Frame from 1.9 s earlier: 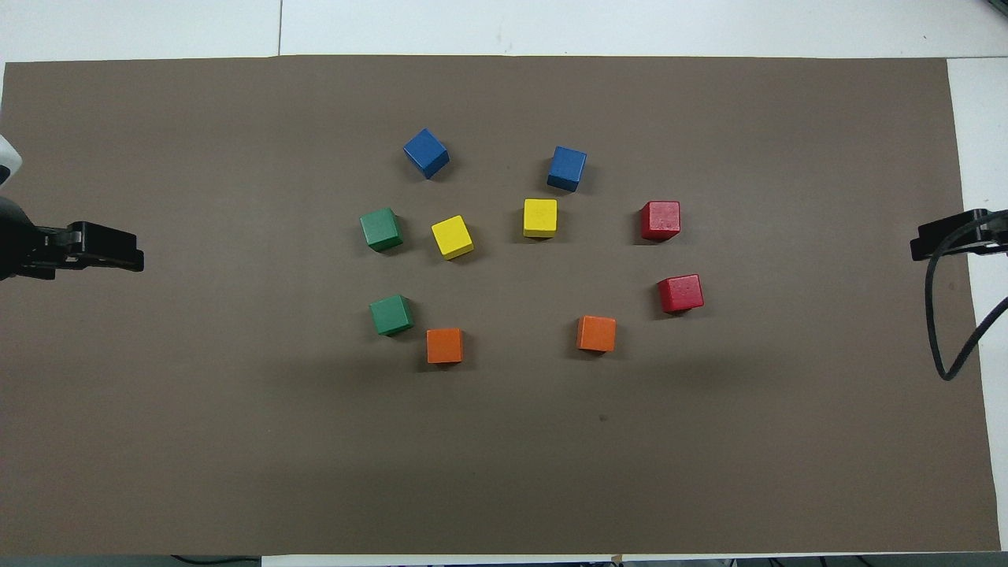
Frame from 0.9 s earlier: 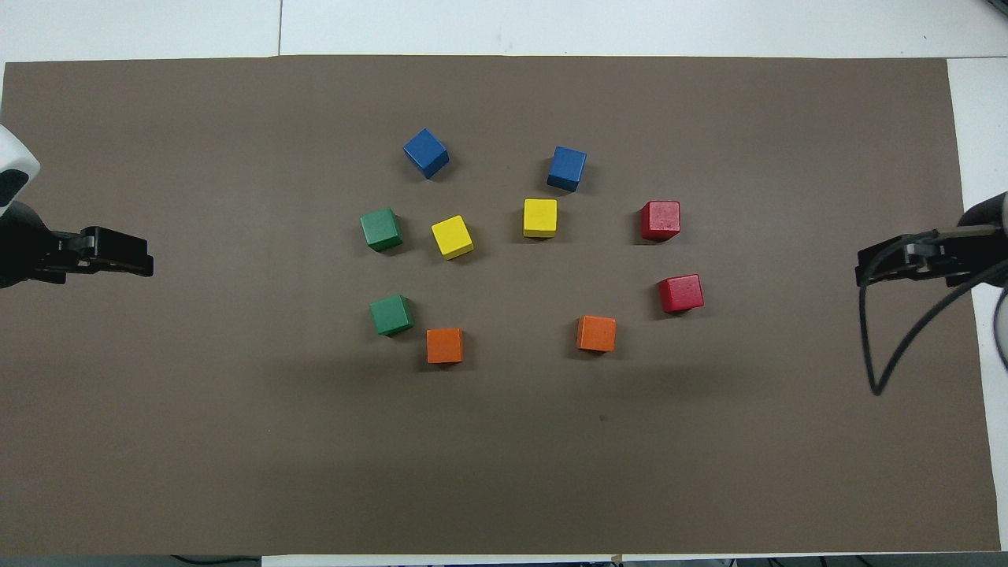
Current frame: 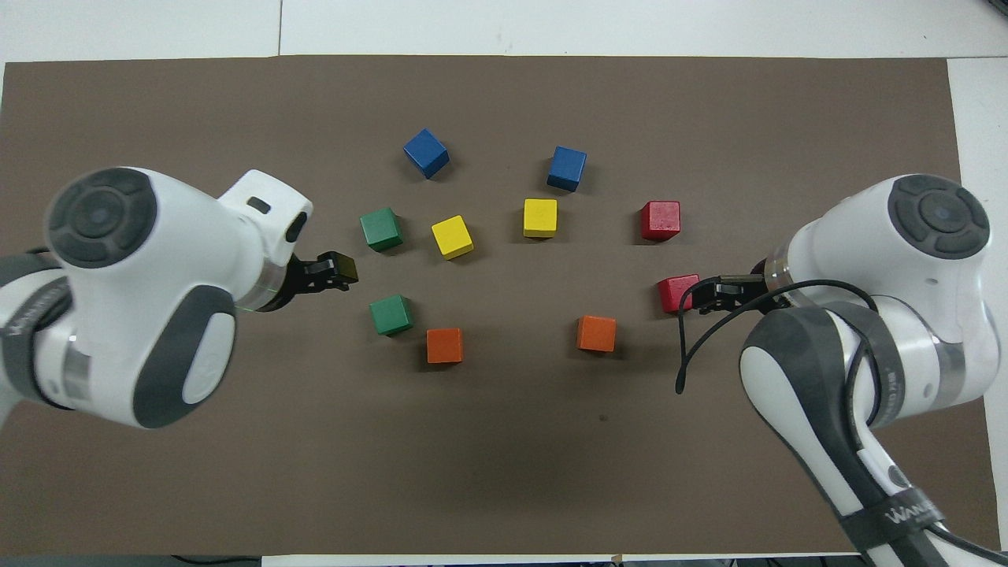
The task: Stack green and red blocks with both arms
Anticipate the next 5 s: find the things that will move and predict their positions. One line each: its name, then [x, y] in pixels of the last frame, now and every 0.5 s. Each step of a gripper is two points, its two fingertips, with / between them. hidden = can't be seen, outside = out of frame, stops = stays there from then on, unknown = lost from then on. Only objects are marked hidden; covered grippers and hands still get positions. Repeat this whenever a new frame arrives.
green block: [391, 315] [391, 315] [391, 315] [391, 315] [391, 315] [364, 299] [259, 269] [211, 251] stops
red block: [680, 293] [680, 293] [680, 293] [680, 293] [680, 293] [680, 293] [680, 293] [700, 279] [790, 251] [826, 252] [821, 254]
robot's left gripper: [339, 280]/[272, 297] [406, 296]/[349, 315] [407, 300]/[353, 320] [414, 300]/[362, 321] [416, 301]/[366, 322] [396, 298]/[365, 311] [264, 257]/[230, 265] [222, 245]/[189, 251] stops
robot's right gripper: [771, 309]/[706, 305] [733, 287]/[671, 283] [726, 278]/[666, 278] [724, 287]/[666, 289] [721, 299]/[665, 303] [718, 301]/[663, 307] [713, 298]/[660, 304] [710, 295]/[678, 298] [810, 254]/[776, 258] [845, 262]/[812, 268] [835, 260]/[803, 265]

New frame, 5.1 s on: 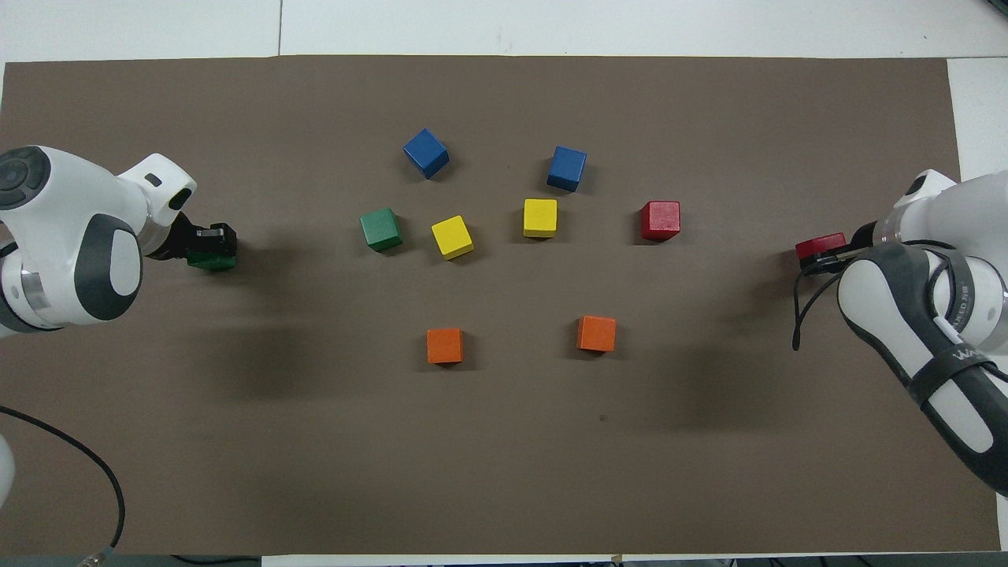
robot's left gripper: [228, 247]/[196, 251] [235, 244]/[189, 250] [235, 204]/[177, 216] [343, 197]/[286, 214] [393, 209]/[338, 223] [399, 218]/[346, 233] [399, 214]/[348, 234] [399, 211]/[349, 232] [406, 215]/[356, 234] [405, 214]/[355, 234] [396, 222]/[367, 234]
robot's right gripper: [835, 260]/[803, 265] [830, 260]/[799, 266] [827, 263]/[796, 268] [841, 258]/[789, 267] [818, 214]/[758, 222] [743, 203]/[683, 207] [721, 209]/[663, 206] [698, 202]/[641, 198] [692, 203]/[637, 199] [691, 214]/[636, 209] [689, 219]/[635, 214]

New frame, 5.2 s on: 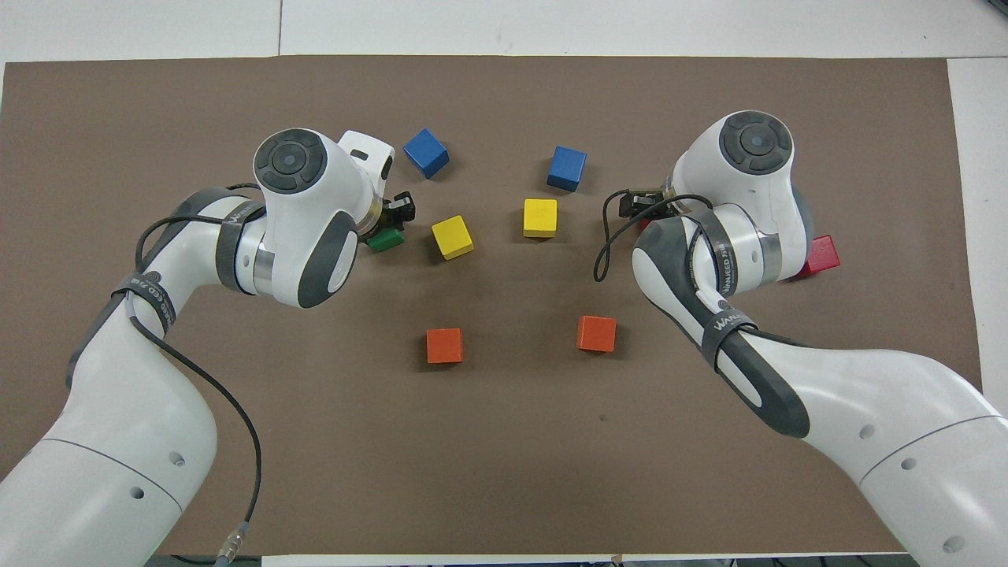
green block: [381, 230] [290, 220] [214, 220] [189, 230] [183, 237] [185, 238] [188, 241] stops
red block: [660, 219] hidden [813, 214] [833, 227] [848, 242] [842, 250] stops
robot's left gripper: [394, 220]/[365, 233] [313, 209]/[280, 220] [223, 215]/[188, 218] [197, 229]/[163, 228] [201, 235]/[167, 234] [204, 237]/[170, 238] [206, 242]/[173, 243] [209, 240]/[176, 242] [221, 241]/[164, 244] [200, 238]/[139, 242] [146, 251]/[73, 255]
robot's right gripper: [685, 219]/[639, 216] [686, 214]/[655, 212] [796, 200]/[762, 205] [867, 223]/[833, 232] [858, 235]/[826, 244] [848, 246]/[817, 258] stops

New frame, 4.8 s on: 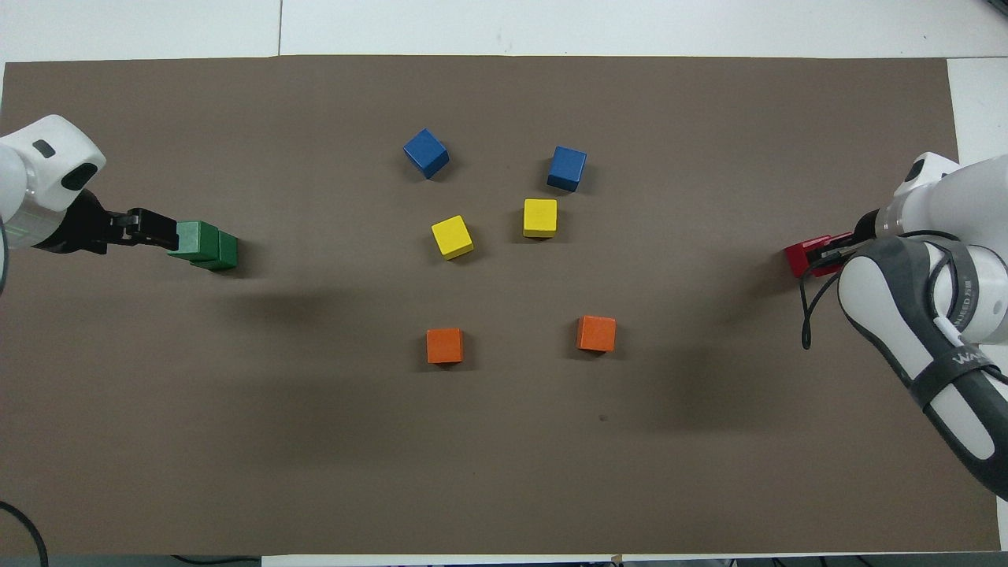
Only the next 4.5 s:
robot's left gripper: [170, 240]/[102, 244] [134, 264]/[57, 268] [148, 265]/[71, 267] [146, 254]/[68, 254] [148, 250]/[69, 250] [139, 247]/[57, 246] stops
robot's right gripper: [844, 248]/[813, 257] [844, 248]/[813, 257] [855, 246]/[807, 259] [863, 240]/[807, 254] [873, 213]/[809, 227] [922, 229]/[845, 246] [923, 233]/[845, 248] [946, 237]/[867, 249] [969, 262]/[888, 274] [987, 271]/[904, 281]

